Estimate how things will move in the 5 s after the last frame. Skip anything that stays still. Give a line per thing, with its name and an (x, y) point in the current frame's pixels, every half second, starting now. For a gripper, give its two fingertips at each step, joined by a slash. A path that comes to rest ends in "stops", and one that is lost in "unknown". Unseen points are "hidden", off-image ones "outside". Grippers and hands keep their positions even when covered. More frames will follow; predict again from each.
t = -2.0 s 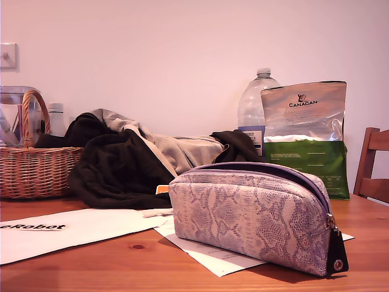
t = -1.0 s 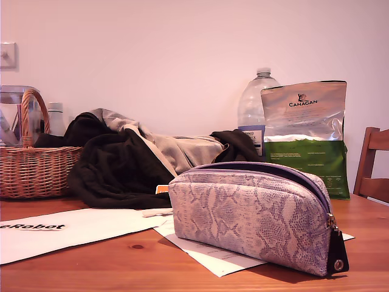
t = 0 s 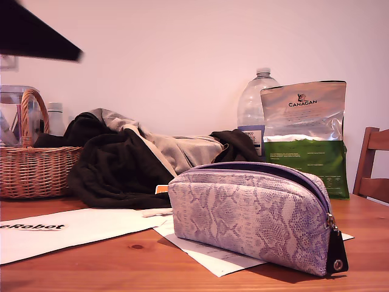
purple snakeskin zipper pouch: (252, 216) (252, 216) (252, 216) (252, 216) (252, 216) (252, 216) (252, 216) (253, 217) (256, 207) (253, 207) (249, 205)
robot's left gripper: (73, 54)/(73, 54) (146, 73)/(146, 73) (196, 119)/(193, 122) (223, 138)/(214, 152) (219, 140)/(211, 155) (227, 133)/(215, 157) (227, 178)/(212, 207) (225, 183)/(219, 199) (232, 181)/(231, 183) (229, 181)/(229, 182) (221, 184)/(220, 186)
robot's right gripper: outside outside outside outside outside outside outside outside (363, 147)/(379, 154) (357, 200)/(375, 201) (348, 207)/(366, 207)

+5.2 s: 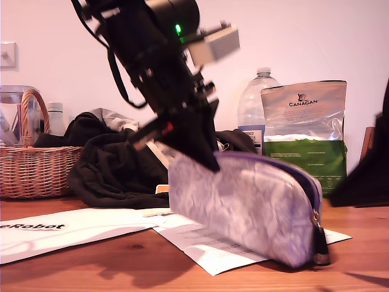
purple snakeskin zipper pouch: (247, 205) (244, 177) (242, 162) (242, 159) (239, 162) (238, 177) (236, 196) (236, 194) (235, 191) (239, 183) (247, 180)
robot's left gripper: (221, 173)/(220, 175) (210, 154)/(209, 155) (216, 129)/(215, 130) (216, 128)/(215, 129) (210, 133)/(209, 134) (209, 135)/(208, 136) (208, 168)/(207, 169) (208, 174)/(207, 175) (206, 176)/(205, 177) (216, 172)/(215, 174) (226, 179)/(225, 180)
robot's right gripper: (334, 204)/(355, 204) (306, 212)/(329, 209) (302, 218)/(323, 215) (300, 217)/(308, 216) (301, 223)/(306, 222) (303, 227)/(304, 227) (290, 214)/(291, 215) (262, 160)/(263, 162) (267, 149)/(268, 152) (256, 96)/(257, 98) (260, 97)/(261, 100)

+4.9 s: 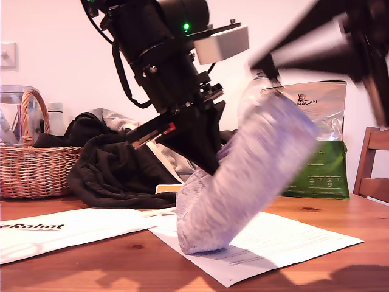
purple snakeskin zipper pouch: (242, 176) (259, 194) (246, 195) (231, 182) (237, 158) (239, 157) (242, 153) (243, 155) (242, 154) (240, 155) (237, 152)
white printed paper sheet: (246, 242) (241, 237) stops
robot's left gripper: (225, 179)/(224, 180) (227, 177)/(226, 178) (214, 176)/(213, 177) (202, 165)/(201, 166) (207, 144)/(207, 145) (207, 143)/(207, 144) (210, 141)/(209, 142) (214, 138)/(213, 139) (213, 138)/(213, 139) (215, 143)/(214, 144) (215, 146)/(215, 147)
robot's right gripper: (250, 70)/(251, 72) (279, 133)/(297, 151) (263, 107)/(291, 138) (317, 169)/(347, 178) (315, 157)/(337, 154) (292, 142)/(313, 150) (289, 131)/(301, 137) (295, 153)/(296, 154) (282, 147)/(283, 148) (274, 139)/(275, 141) (261, 94)/(262, 96)

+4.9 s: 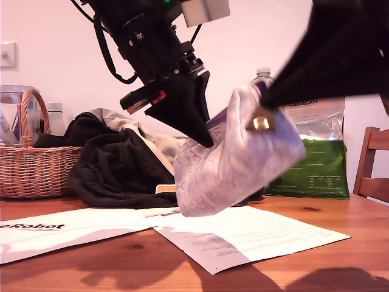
purple snakeskin zipper pouch: (235, 152) (246, 155) (229, 175) (201, 191) (204, 204) (205, 207) (204, 210) (201, 211) (200, 210) (202, 211) (207, 214)
robot's left gripper: (216, 145)/(215, 146) (217, 144)/(217, 145) (208, 149)/(208, 150) (173, 162)/(171, 164) (211, 146)/(204, 151) (230, 158)/(222, 167) (245, 167)/(237, 175) (237, 178)/(236, 179) (236, 179)/(236, 179) (242, 183)/(241, 183) (231, 185)/(225, 194)
robot's right gripper: (260, 103)/(262, 104) (287, 121)/(288, 122) (278, 184)/(279, 185) (267, 175)/(268, 176) (270, 198)/(271, 198) (276, 205)/(277, 206) (278, 208)/(279, 208) (278, 208)/(279, 209) (266, 199)/(267, 200) (282, 201)/(284, 202) (291, 208)/(292, 208)

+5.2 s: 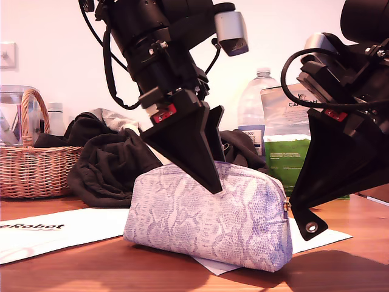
purple snakeskin zipper pouch: (210, 215) (210, 215) (210, 215) (210, 217) (212, 219) (213, 220) (214, 223) (216, 224) (219, 223) (212, 213) (197, 181)
white printed paper sheet: (241, 235) (241, 235) (241, 235) (241, 235) (243, 235) (245, 235) stops
robot's left gripper: (228, 183)/(221, 196) (238, 142)/(235, 152) (238, 139)/(237, 148) (246, 164)/(247, 173) (239, 192)/(240, 198) (244, 202)/(244, 203) (240, 206)/(240, 206) (243, 208)/(243, 208) (250, 204)/(250, 205) (239, 208)/(239, 209) (224, 164)/(224, 163)
robot's right gripper: (292, 208)/(293, 209) (292, 209)/(293, 209) (292, 209)/(293, 209) (293, 209)/(294, 210) (295, 212)/(296, 213) (294, 211)/(295, 212) (285, 203)/(286, 204) (267, 167)/(268, 168) (238, 137)/(238, 137) (269, 165)/(276, 168) (301, 74)/(310, 78)

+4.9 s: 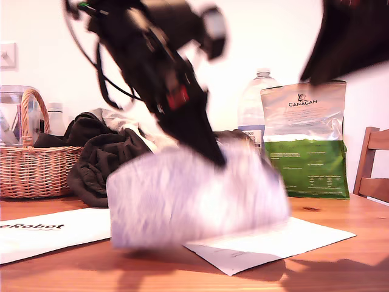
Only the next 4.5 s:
purple snakeskin zipper pouch: (196, 195) (207, 55) (214, 63) (221, 71) (229, 78) (238, 81) (247, 83) (232, 96) (233, 103) (238, 105)
robot's left gripper: (224, 175)/(224, 175) (216, 11)/(215, 10) (237, 30)/(237, 28) (235, 39)/(235, 38) (241, 31)/(241, 30) (253, 27)/(254, 25) (269, 28)/(269, 26) (253, 50)/(253, 49) (250, 62)/(250, 62) (255, 64)/(255, 64)
robot's right gripper: (299, 89)/(308, 93) (310, 25)/(326, 33) (284, 21)/(301, 26) outside (286, 19)/(298, 16) (274, 0)/outside outside outside/(288, 6) (262, 36)/(278, 42) (264, 43)/(278, 54)

